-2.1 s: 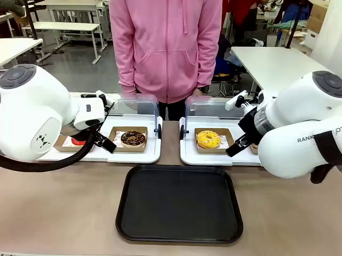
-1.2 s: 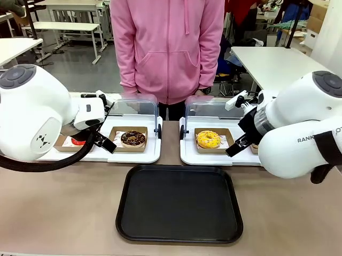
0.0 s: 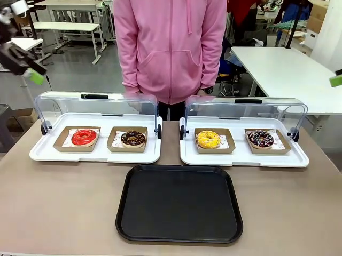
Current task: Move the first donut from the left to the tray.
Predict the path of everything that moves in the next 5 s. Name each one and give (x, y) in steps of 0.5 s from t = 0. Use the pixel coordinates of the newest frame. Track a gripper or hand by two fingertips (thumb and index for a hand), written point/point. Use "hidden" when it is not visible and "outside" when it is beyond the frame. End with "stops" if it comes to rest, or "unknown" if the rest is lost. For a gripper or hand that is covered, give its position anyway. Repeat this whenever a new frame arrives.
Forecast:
robot's left gripper: (42, 84)/(46, 74) (26, 86)/(31, 75) (8, 89)/(15, 79) outside/(5, 72) stops

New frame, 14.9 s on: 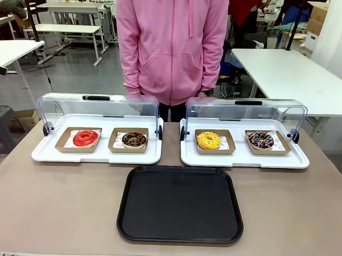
hand on the left: (142, 107)/(141, 112) (142, 107)/(141, 112) (140, 106)/(139, 112) (125, 102)/(123, 109) (85, 85)/(81, 98) (77, 83)/(73, 97) (78, 83)/(74, 97) (76, 83)/(73, 97) stops
hand on the right: (195, 107)/(196, 114) (195, 107)/(196, 114) (195, 107)/(196, 114) (193, 107)/(194, 114) (188, 108)/(190, 115) (182, 110)/(186, 115) (184, 108)/(187, 113) (189, 109)/(191, 115) (195, 110)/(198, 116) (201, 110)/(204, 116) (200, 110)/(203, 116)
robot's left gripper: outside/(5, 71) outside/(5, 71) outside/(5, 71) outside/(5, 71) outside/(5, 71) outside/(5, 71) outside/(5, 71) outside/(5, 72) (5, 97)/(19, 85) (28, 118)/(40, 102) (48, 139)/(57, 122)

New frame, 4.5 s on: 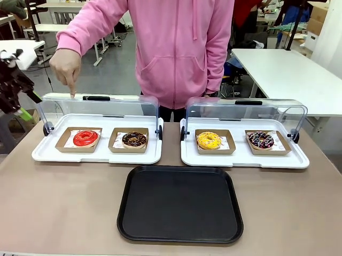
red donut in paper box: (79, 139) (79, 139) (79, 139) (79, 139) (79, 139) (79, 139) (79, 139) (82, 138) (83, 136) (84, 134) (84, 131)
hand on the left: (75, 82)/(73, 97) (75, 82)/(73, 97) (75, 82)/(73, 97) (75, 82)/(74, 97) (75, 82)/(74, 97) (75, 82)/(74, 97) (75, 82)/(74, 97) (75, 82)/(74, 97) (95, 88)/(93, 101) (119, 97)/(118, 106) (144, 106)/(142, 111)
robot's left gripper: (28, 118)/(40, 102) (48, 139)/(57, 122) (53, 145)/(61, 127) (57, 145)/(65, 128) (60, 149)/(65, 130) (62, 154)/(68, 136) (64, 150)/(67, 143) (65, 151)/(68, 144) (65, 149)/(65, 149) (65, 149)/(65, 149) (68, 143)/(68, 142)

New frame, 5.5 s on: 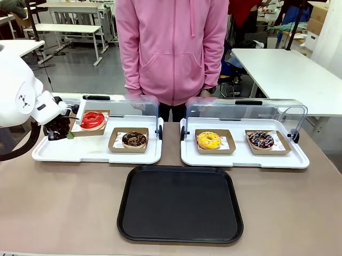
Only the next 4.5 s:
red donut in paper box: (89, 123) (111, 138) (134, 146) (135, 144) (152, 153) (176, 177) (179, 186) (181, 196) stops
robot's left gripper: (72, 138)/(73, 137) (93, 152)/(93, 152) (114, 160)/(114, 160) (111, 158)/(111, 158) (136, 165)/(136, 164) (155, 195)/(156, 194) (160, 207)/(160, 206) (160, 217)/(161, 216) (159, 227)/(161, 203) (162, 218)/(163, 196)

